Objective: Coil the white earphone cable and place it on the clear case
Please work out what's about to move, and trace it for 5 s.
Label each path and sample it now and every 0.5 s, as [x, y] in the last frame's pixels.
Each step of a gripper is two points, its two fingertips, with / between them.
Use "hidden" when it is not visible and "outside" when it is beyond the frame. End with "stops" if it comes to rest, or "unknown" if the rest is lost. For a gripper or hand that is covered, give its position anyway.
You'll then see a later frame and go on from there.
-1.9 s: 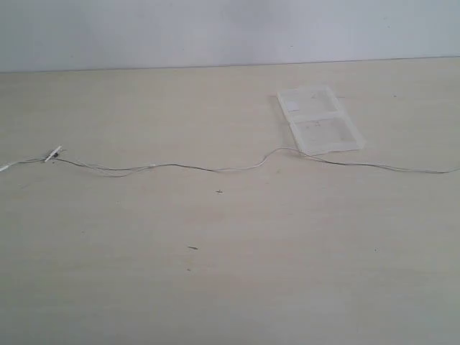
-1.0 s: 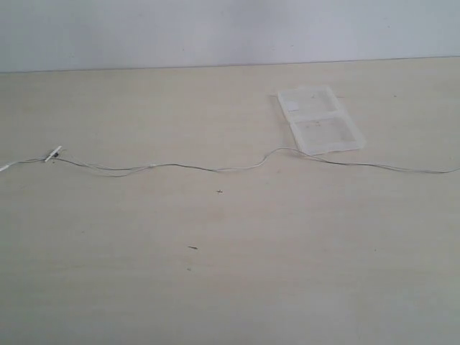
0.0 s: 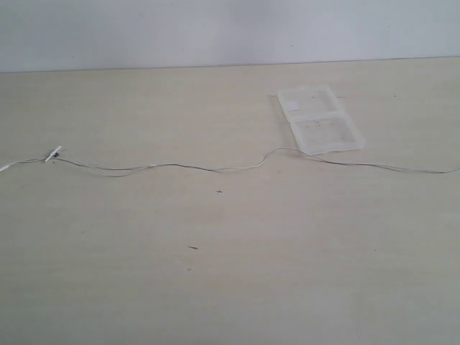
robot's right gripper: outside outside outside outside outside [283, 96]/[286, 84] [293, 149]/[294, 125] [284, 160]/[285, 135] [287, 168]/[287, 144] [286, 165]/[286, 142] [286, 159]/[286, 151]

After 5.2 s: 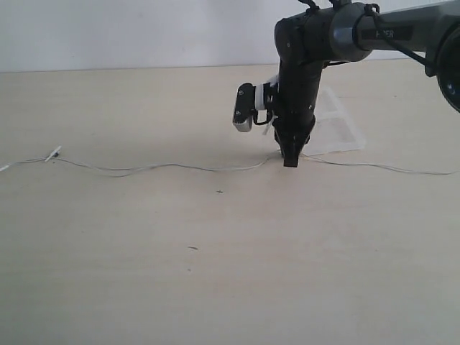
white earphone cable: [216, 170] [223, 116] [255, 125] [288, 133] [321, 141] [300, 132] [291, 138] [287, 152] [289, 156] [293, 162] [293, 162]
robot's left gripper: outside outside outside outside outside outside outside outside outside [61, 31]/[74, 48] [168, 102]/[194, 140]
robot's right gripper: [287, 156]/[287, 156] [275, 25]/[276, 25] outside outside outside outside outside outside outside outside outside

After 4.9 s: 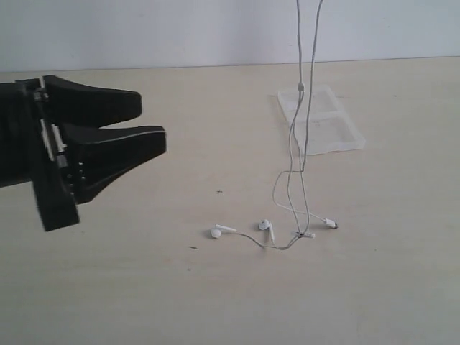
white earphone cable: [293, 161] [292, 164] [292, 162] [295, 160] [295, 160] [296, 161] [294, 153] [293, 144] [282, 145] [269, 147] [270, 129]
robot's left gripper: [146, 101]/[171, 139] [207, 93]/[236, 118] [259, 97]/[288, 128] [268, 77]/[315, 113] [278, 90]/[330, 121] [299, 90]/[338, 116] [306, 96]/[329, 110] [319, 89]/[320, 90] [318, 60]/[319, 61] [293, 83]/[294, 83] [271, 92]/[272, 93]

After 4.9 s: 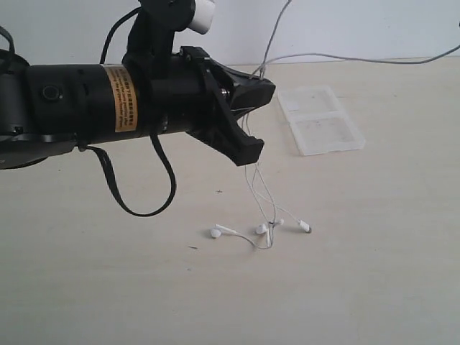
white earphone cable: [270, 129] [267, 133] [263, 147] [321, 147] [322, 149] [323, 151] [323, 152] [323, 152] [322, 151] [321, 147] [291, 137]
robot's left gripper: [272, 91]/[273, 92] [270, 93]/[271, 94] [274, 93]/[275, 94] [272, 74]/[303, 98] [293, 92]/[344, 124] [287, 97]/[338, 117] [302, 93]/[351, 115] [306, 94]/[354, 116] [310, 104]/[354, 124] [333, 112]/[335, 113] [309, 62]/[311, 63]

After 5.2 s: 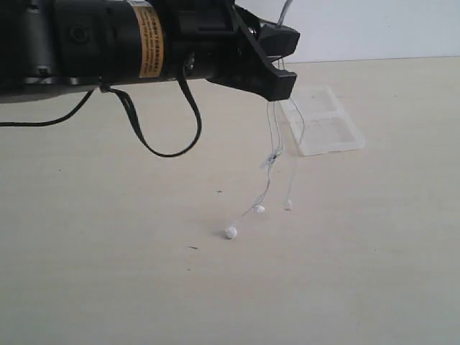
white earphone cable: [276, 133] [260, 93] [274, 84] [277, 81] [261, 84] [246, 87] [247, 86] [248, 85] [248, 86] [246, 90] [227, 88]
robot's left gripper: [297, 41]/[298, 41] [246, 40]/[248, 41] [231, 13]/[232, 14] outside outside outside outside outside outside outside outside
robot's right gripper: outside outside [426, 120]/[427, 120] [379, 147]/[380, 147] [308, 159]/[309, 158] [265, 153]/[265, 153] [252, 166]/[272, 155] [256, 135]/[294, 113] [273, 110]/[317, 86] [289, 85]/[338, 61] [262, 64]/[333, 33]

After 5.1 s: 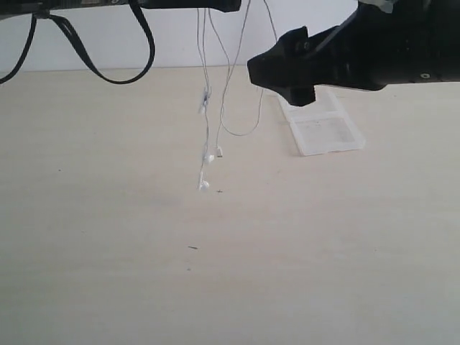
white earphone cable: [223, 88] [230, 77] [228, 78] [227, 79] [222, 80] [223, 80] [230, 81] stops
robot's right gripper: [251, 69]/[321, 47] [259, 58]/[330, 28] [238, 67]/[309, 30] [239, 76]/[307, 39] [239, 68]/[310, 36] [218, 58]/[292, 35] [205, 57]/[281, 38] [205, 66]/[280, 41] [205, 57]/[279, 34] [213, 36]/[293, 19] [256, 60]/[337, 33]

